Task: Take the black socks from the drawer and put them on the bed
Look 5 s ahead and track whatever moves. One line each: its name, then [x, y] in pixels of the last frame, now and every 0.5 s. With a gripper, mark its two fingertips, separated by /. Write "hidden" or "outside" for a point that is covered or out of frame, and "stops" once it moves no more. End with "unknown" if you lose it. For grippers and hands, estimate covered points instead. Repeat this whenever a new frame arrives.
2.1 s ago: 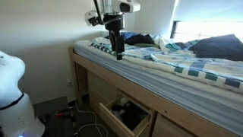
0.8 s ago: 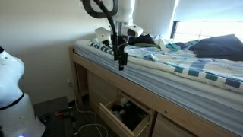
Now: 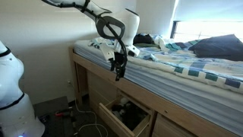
gripper: [118, 80]/[113, 71] [106, 90]/[103, 81] [98, 96]/[100, 87] [100, 97]/[102, 87] [107, 104]/[109, 95] [108, 114]/[112, 105] [112, 113]/[114, 104] [112, 110]/[114, 102] [115, 109]/[114, 100] [115, 113]/[112, 103] [118, 114]/[115, 104]

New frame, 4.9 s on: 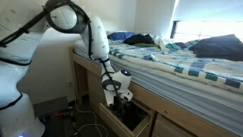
gripper: [117, 114]/[114, 104] [119, 113]/[116, 104] [119, 114]/[116, 105] [118, 116]/[115, 107] [120, 117]/[117, 108] [120, 117]/[117, 109] [121, 119]/[118, 110] [121, 119]/[120, 115] [123, 117]/[122, 117] [121, 116]/[121, 115] [121, 113]/[121, 112]

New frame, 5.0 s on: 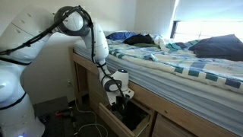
black socks: [124, 117] [123, 114] [121, 108] [119, 99] [119, 87] [122, 75] [128, 62] [138, 49] [142, 47] [143, 50] [142, 52]
gripper: [121, 113]/[121, 112] [119, 110]/[119, 109] [116, 104]/[116, 104] [114, 98]/[114, 97] [114, 85]/[113, 85] [116, 73]/[116, 73] [122, 61]/[121, 61] [132, 50]/[131, 50] [138, 48]/[137, 48] [139, 57]/[137, 56] [143, 54]/[137, 53]

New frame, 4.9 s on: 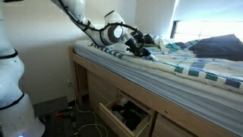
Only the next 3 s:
gripper: [142, 56]/[137, 55] [143, 49]/[134, 48] [132, 54]/[125, 53] [118, 65]/[113, 61] [109, 75]/[104, 69] stops

